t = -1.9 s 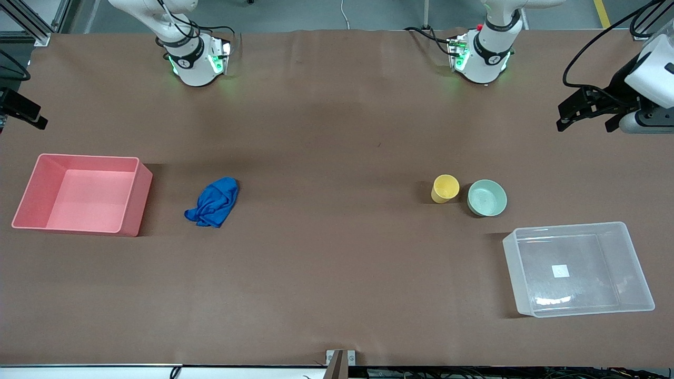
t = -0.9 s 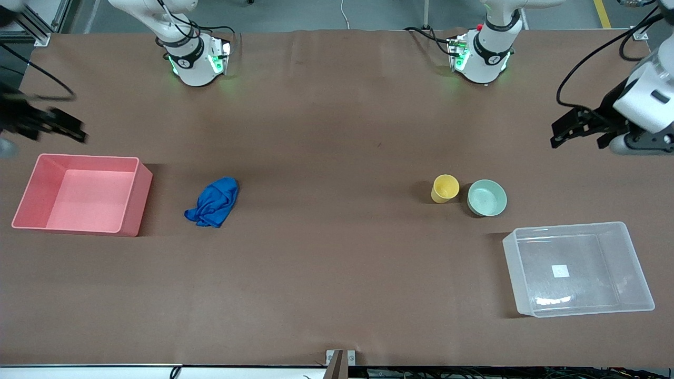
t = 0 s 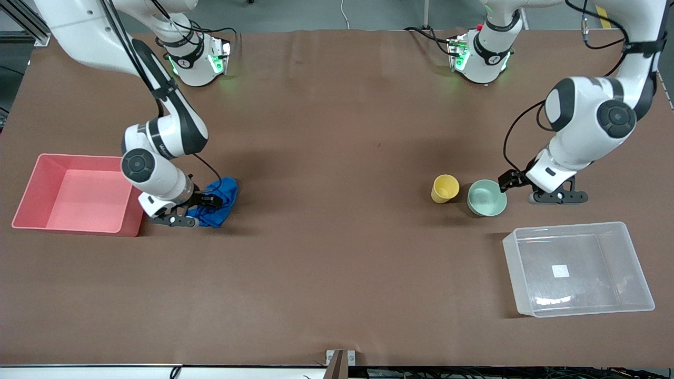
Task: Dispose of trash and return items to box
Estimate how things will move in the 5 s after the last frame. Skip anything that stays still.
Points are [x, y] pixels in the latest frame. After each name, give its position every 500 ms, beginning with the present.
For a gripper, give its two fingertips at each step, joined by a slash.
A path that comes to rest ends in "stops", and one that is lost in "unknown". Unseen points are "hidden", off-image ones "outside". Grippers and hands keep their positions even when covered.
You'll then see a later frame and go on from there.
blue crumpled cloth: [214, 202] [214, 202] [212, 202] [187, 196] [123, 176] [61, 185] [91, 197] [105, 203] stops
mint green bowl: [487, 198] [487, 198] [487, 198] [486, 199] [484, 203] [489, 211] [526, 235] [544, 253] [544, 266] [544, 274] [544, 276]
robot's left gripper: [502, 191]/[532, 191] [493, 200]/[520, 201] [488, 204]/[509, 204] [492, 205]/[501, 205] [496, 206]/[498, 206] [501, 212]/[502, 213] [536, 232]/[537, 232] [572, 271]/[573, 271] [572, 275]/[573, 275] [556, 278]/[566, 280] [568, 281]/[602, 286]
robot's right gripper: [190, 204]/[217, 207] [198, 206]/[223, 208] [208, 208]/[217, 209] [188, 200]/[194, 201] [111, 178]/[118, 178] [51, 193]/[56, 192] [87, 202]/[94, 201] [74, 197]/[101, 194] [36, 166]/[72, 169] outside/[37, 140] outside/[35, 129]

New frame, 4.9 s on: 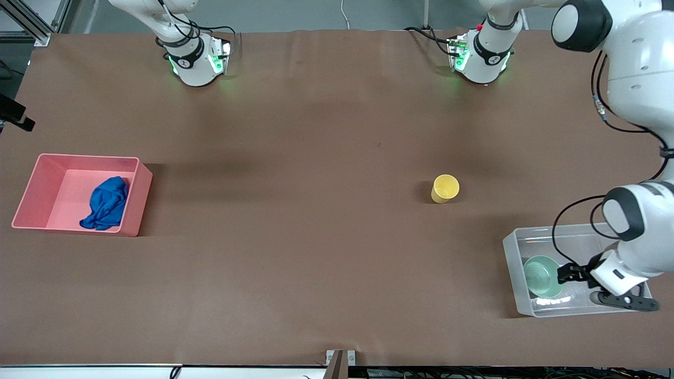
yellow cup: [445, 188] [445, 188] [445, 188] [445, 188] [445, 188] [444, 188] [446, 190] [484, 220] [522, 250] [554, 266] [553, 267]
robot's left gripper: [561, 282]/[589, 286] [561, 249]/[599, 255] [509, 191]/[543, 197] [464, 176]/[494, 183] [445, 184]/[471, 190] [442, 187]/[454, 190] [450, 191]/[451, 191] [473, 212]/[474, 212] [536, 252]/[537, 253] [569, 274]/[570, 274] [564, 272]/[565, 272]

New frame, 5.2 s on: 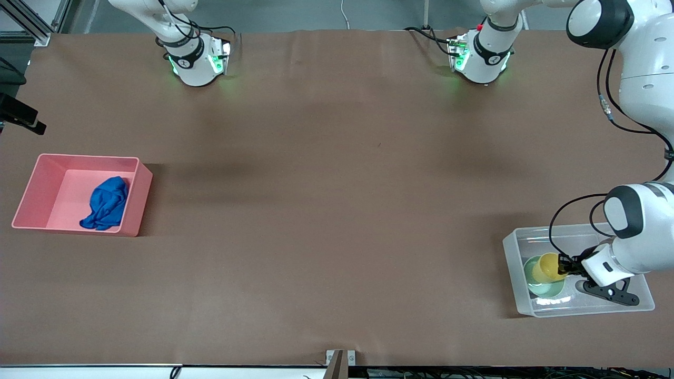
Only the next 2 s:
robot's left gripper: [560, 272]/[562, 273] [563, 277]/[586, 283] [578, 247]/[620, 256] [581, 176]/[631, 185] [600, 133]/[651, 140]

